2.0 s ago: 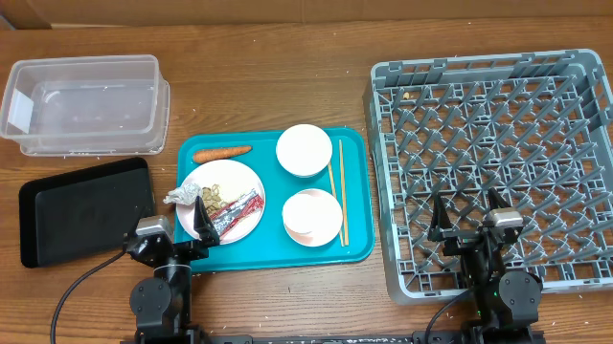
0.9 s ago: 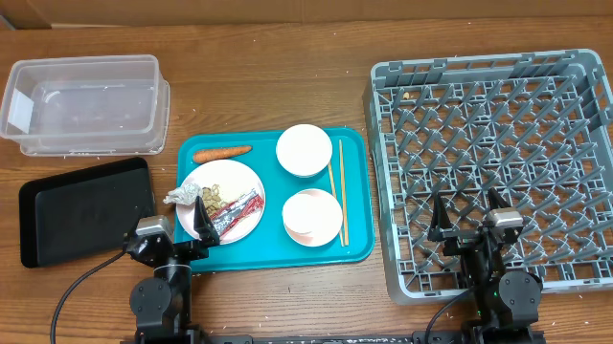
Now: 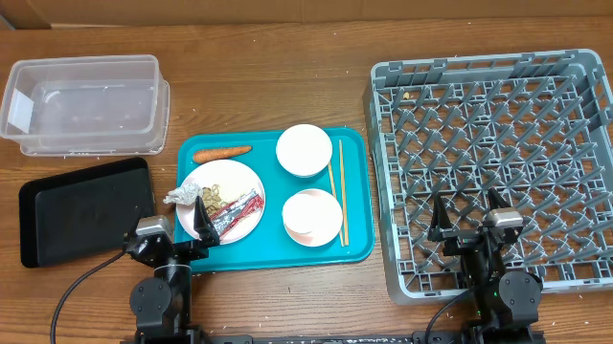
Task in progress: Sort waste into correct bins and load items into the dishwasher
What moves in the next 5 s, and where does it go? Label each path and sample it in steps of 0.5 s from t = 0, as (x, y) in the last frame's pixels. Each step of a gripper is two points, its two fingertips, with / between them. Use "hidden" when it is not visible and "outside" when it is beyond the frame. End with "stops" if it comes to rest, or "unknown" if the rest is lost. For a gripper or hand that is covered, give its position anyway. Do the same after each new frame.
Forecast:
crumpled white napkin: (182, 195) (182, 195) (182, 195) (182, 195) (182, 195) hidden hidden hidden hidden hidden (50, 109)
robot's left gripper: (149, 208)/(198, 198) (148, 208)/(198, 198) (149, 215)/(198, 204) (142, 213)/(196, 203) (157, 215)/(209, 205) (158, 215)/(203, 192) (181, 204)/(193, 198) (170, 165)/(170, 164) (82, 95)/(93, 87) (117, 116)/(146, 100) (211, 181)/(250, 180)
robot's right gripper: (437, 196)/(488, 191) (437, 196)/(488, 190) (449, 192)/(499, 193) (454, 175)/(506, 182) (448, 177)/(500, 185) (441, 182)/(492, 190) stops

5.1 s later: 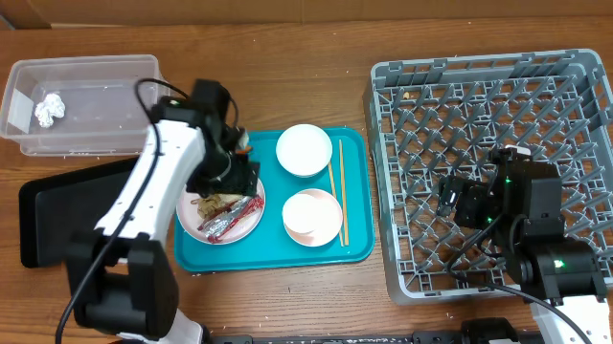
red and silver wrapper: (232, 216) (225, 206) (219, 197) (154, 137) (124, 99) (141, 105) (141, 105) (141, 105) (141, 105) (141, 105) hidden
white cup: (303, 213) (303, 213) (303, 213) (303, 213) (303, 213) (303, 213) (303, 213) (304, 214) (305, 214) (304, 194) (317, 128)
robot's left gripper: (215, 192)/(254, 194) (224, 211)/(244, 213) (230, 199)/(230, 199) (169, 108)/(169, 108) (100, 76)/(123, 66) (146, 97)/(172, 85) (248, 161)/(278, 160) (284, 211)/(297, 214) (284, 209)/(294, 211) (282, 196)/(283, 196) (295, 126)/(295, 126)
robot's right gripper: (441, 185)/(491, 193) (441, 186)/(491, 194) (441, 186)/(491, 194) (441, 188)/(491, 196) (441, 188)/(491, 196) (441, 188)/(491, 196) (441, 189)/(491, 197) (441, 192)/(491, 200) (441, 192)/(491, 200) (444, 191)/(495, 200) (394, 150)/(428, 139)

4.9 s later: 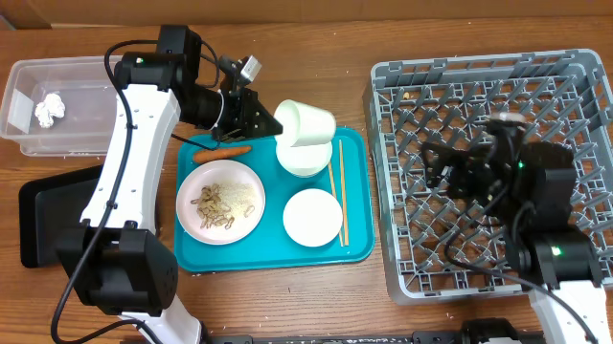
white cup: (306, 124) (364, 142) (379, 149) (377, 149) (404, 132) (544, 162) (550, 194) (553, 212) (555, 210) (564, 216) (567, 226)
robot's left gripper: (284, 129)/(284, 129) (344, 142)/(344, 142) (355, 148)/(355, 148) (352, 149)/(356, 149) (247, 142)/(270, 137) (178, 136)/(204, 126) stops
robot's right gripper: (417, 148)/(461, 146) (372, 172)/(381, 148) (380, 175)/(381, 145) (381, 170)/(382, 148) (401, 144)/(417, 140) (539, 169)/(568, 189) (550, 198)/(579, 219) (553, 195)/(581, 215) (554, 196)/(582, 217) (570, 208)/(600, 231) (563, 212)/(592, 234)

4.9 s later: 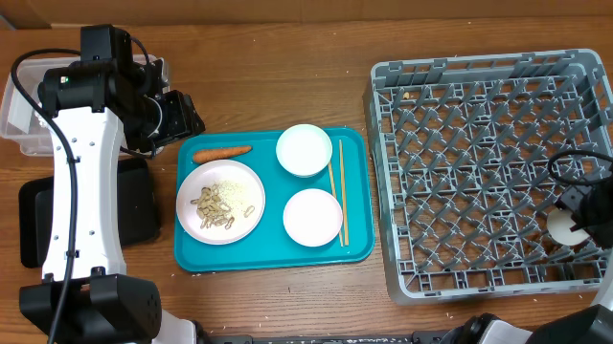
pink bowl: (312, 217) (312, 217) (312, 217) (312, 217) (312, 217) (313, 217) (314, 217) (319, 198) (377, 137) (488, 68) (560, 84)
robot's left gripper: (177, 137)/(204, 128) (177, 137)/(204, 128) (177, 138)/(205, 128) (159, 154)/(203, 140) (157, 160)/(202, 145) (157, 161)/(202, 146) (157, 161)/(202, 146) (157, 161)/(202, 147) (157, 161)/(201, 146) (156, 152)/(200, 138) (155, 140)/(199, 127)
robot's right gripper: (565, 211)/(593, 234) (555, 212)/(589, 240) (529, 191)/(569, 226) (427, 126)/(468, 130) (328, 190)/(359, 179) (332, 214)/(352, 207) (340, 210)/(343, 210) (344, 212)/(344, 212) (394, 122)/(395, 122) outside outside

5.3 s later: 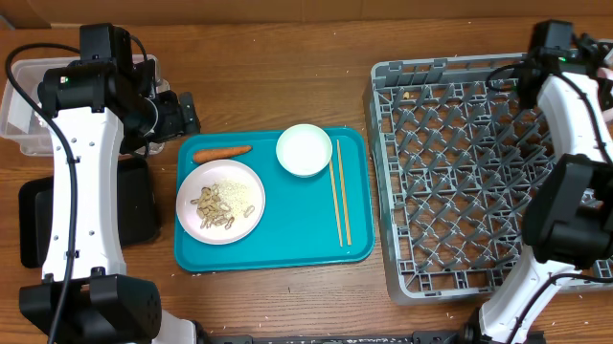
pink bowl: (603, 94) hidden hidden (544, 114) stops
robot's left gripper: (155, 139)/(199, 125) (155, 139)/(199, 125) (154, 143)/(199, 129) (153, 146)/(199, 132) stops
robot's right gripper: (611, 108)/(611, 108) (552, 125)/(567, 125) (517, 104)/(554, 109) (358, 94)/(390, 89) (317, 142)/(342, 139) (331, 154)/(331, 154) (468, 68)/(468, 68) (547, 116)/(547, 116) (538, 142)/(539, 142) (475, 161)/(490, 164) (405, 106)/(454, 118)

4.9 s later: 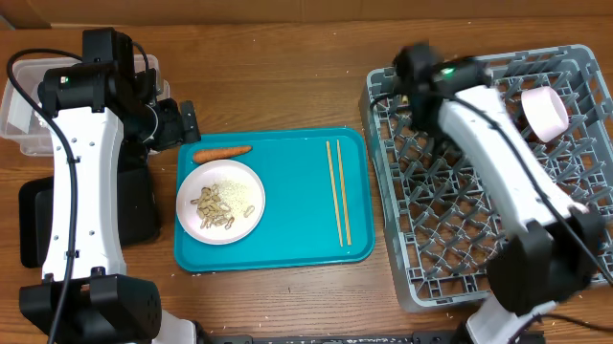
wooden chopstick: (335, 194) (335, 194) (335, 194) (335, 194) (334, 196) (331, 199) hidden (409, 178) hidden hidden hidden
robot's right gripper: (433, 120)/(479, 135) (325, 138)/(369, 136) (307, 187)/(338, 183) (313, 198)/(340, 194) (328, 200)/(333, 200) (337, 187)/(337, 187) (414, 151)/(414, 151) (403, 191)/(406, 191) (388, 150)/(408, 147) (338, 169)/(362, 163) (347, 203)/(360, 201)

